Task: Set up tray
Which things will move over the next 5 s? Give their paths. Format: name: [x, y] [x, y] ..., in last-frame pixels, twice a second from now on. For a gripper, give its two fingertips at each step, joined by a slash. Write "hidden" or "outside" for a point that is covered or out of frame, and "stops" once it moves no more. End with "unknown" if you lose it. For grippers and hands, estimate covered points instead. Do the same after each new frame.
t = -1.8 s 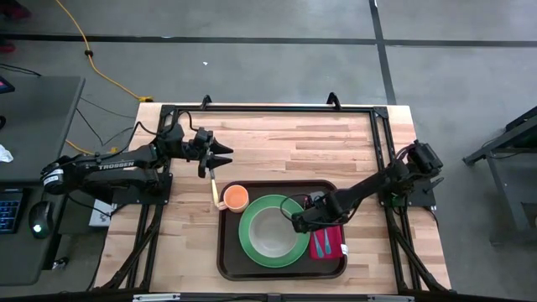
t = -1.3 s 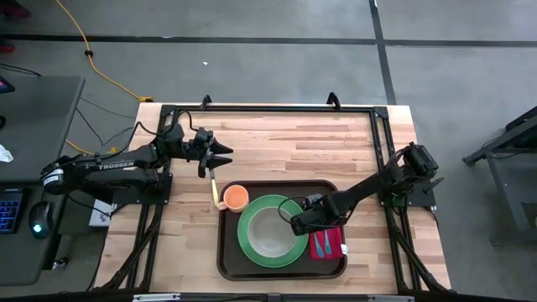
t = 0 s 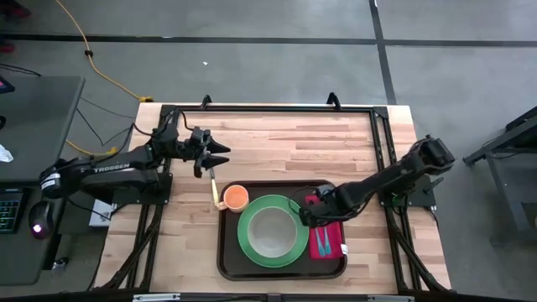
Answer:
robot's left gripper: [231, 150]/[229, 160] [220, 151]/[218, 160] [214, 155]/[215, 162] [211, 164]/[214, 164] [209, 172]/[214, 167] [202, 180]/[210, 175] [199, 180]/[208, 175] [199, 181]/[208, 176] [197, 185]/[206, 180] [198, 186]/[208, 180] [207, 185]/[216, 179]
robot's right gripper: [319, 218]/[322, 218] [318, 186]/[322, 185] [318, 158]/[322, 157] [316, 133]/[320, 131] [317, 125]/[320, 123] [323, 116]/[326, 114] [347, 112]/[350, 110] [351, 127]/[353, 125] [344, 140]/[345, 138] [339, 146]/[340, 144] [341, 144]/[343, 142]

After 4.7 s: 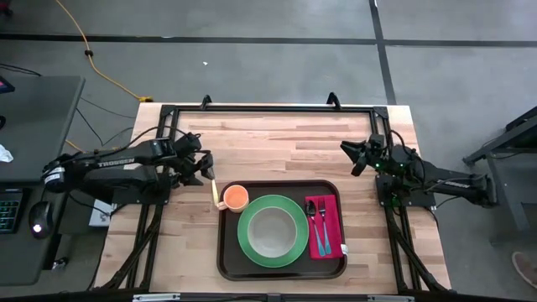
knife with cream handle: [213, 181] [213, 181] [213, 181] [213, 181] [212, 182] [211, 182] [211, 182] [207, 182] [206, 182] [206, 174] [208, 164]
robot's left gripper: [203, 184]/[212, 178] [208, 184]/[218, 179] [207, 184]/[218, 181] [205, 187]/[216, 184] [200, 188]/[212, 185] [200, 188]/[212, 185] [200, 187]/[212, 185] [201, 186]/[208, 185] [203, 185]/[205, 184] [205, 182]/[207, 182] [207, 169]/[210, 169]

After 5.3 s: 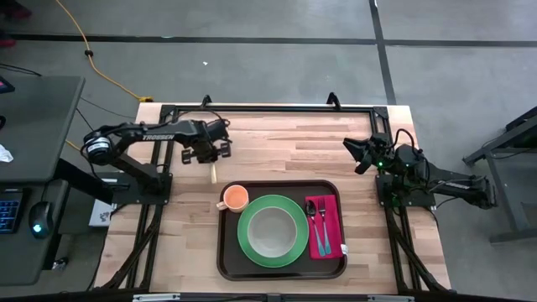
knife with cream handle: [211, 157] [228, 134] [248, 117] [273, 118] [295, 118] stops
robot's left gripper: [211, 161]/[213, 161] [227, 139]/[229, 139] [247, 121]/[249, 121] [273, 122]/[275, 122] [293, 122]/[295, 122] stops
robot's right gripper: [343, 142]/[344, 140] [343, 141]/[344, 139] [338, 141]/[339, 139] [327, 142]/[327, 141] [318, 140]/[318, 139] [301, 133]/[302, 132] [294, 133]/[297, 132] [296, 128]/[299, 127] [295, 126]/[299, 125] [294, 128]/[297, 127] [284, 129]/[288, 127]

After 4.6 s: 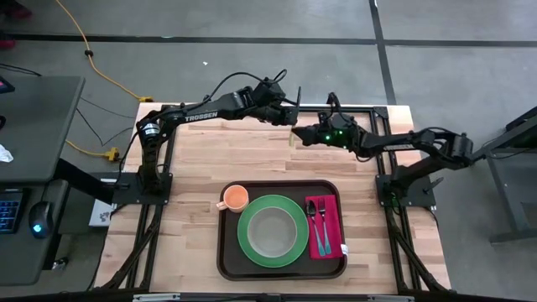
knife with cream handle: [295, 116] [294, 116] [292, 116] [291, 115] [291, 114] [291, 114] [291, 114] [295, 113] [306, 119] [327, 132] [343, 148]
robot's left gripper: [294, 120]/[296, 120] [291, 122]/[293, 123] [290, 120]/[292, 120] [290, 119]/[292, 119] [291, 119]/[293, 119] [291, 120]/[293, 120] [289, 120]/[296, 120] [271, 118]/[283, 120] [254, 119]/[268, 122] stops
robot's right gripper: [291, 129]/[295, 128] [284, 129]/[288, 127] [285, 130]/[288, 129] [287, 128]/[288, 128] [288, 128]/[288, 128] [288, 128]/[288, 128] [288, 128]/[289, 127] [290, 126]/[290, 126] [302, 131]/[302, 131] [327, 147]/[327, 147] [344, 163]/[344, 164]

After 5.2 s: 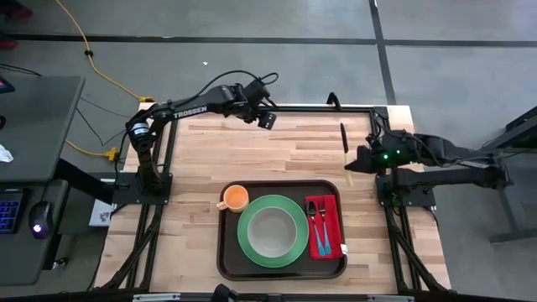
knife with cream handle: [347, 154] [342, 167] [333, 179] [331, 192] [335, 192] [337, 187] [338, 182] [333, 189] [330, 202] [331, 209] [334, 215]
robot's left gripper: [253, 115]/[265, 120] [259, 126]/[270, 131] [254, 126]/[264, 131] [258, 137]/[266, 145] [253, 148]/[261, 157] [240, 152]/[246, 160] [229, 148]/[232, 156] [225, 154]/[227, 163] stops
robot's right gripper: [344, 168]/[344, 168] [342, 180]/[342, 180] [329, 192]/[330, 192] [330, 204]/[331, 205] [335, 208]/[335, 208] [337, 201]/[338, 201] [337, 196]/[337, 196] [332, 200]/[333, 200] [330, 216]/[330, 216] [329, 221]/[330, 221] [333, 226]/[334, 226]

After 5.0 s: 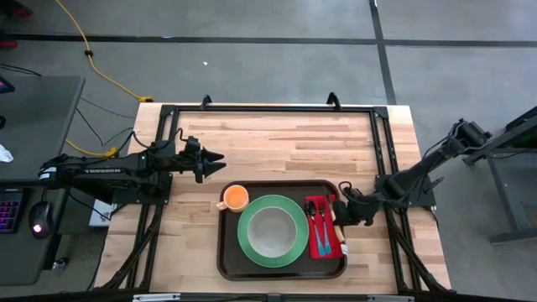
robot's left gripper: [224, 156]/[226, 165] [224, 158]/[226, 166] [225, 159]/[226, 167] [225, 159]/[226, 167] [225, 159]/[226, 167] [225, 159]/[226, 167] [224, 158]/[225, 167] [222, 154]/[222, 161] [212, 151]/[208, 162] [211, 157]/[207, 170] [212, 159]/[208, 173]
robot's right gripper: [333, 226]/[334, 226] [334, 229]/[335, 229] [332, 233]/[333, 233] [332, 236]/[333, 236] [332, 238]/[335, 239] [332, 239]/[335, 240] [321, 212]/[323, 213] [327, 177]/[328, 177] [342, 166]/[342, 164] [353, 164]/[353, 161] [358, 167]/[357, 164]

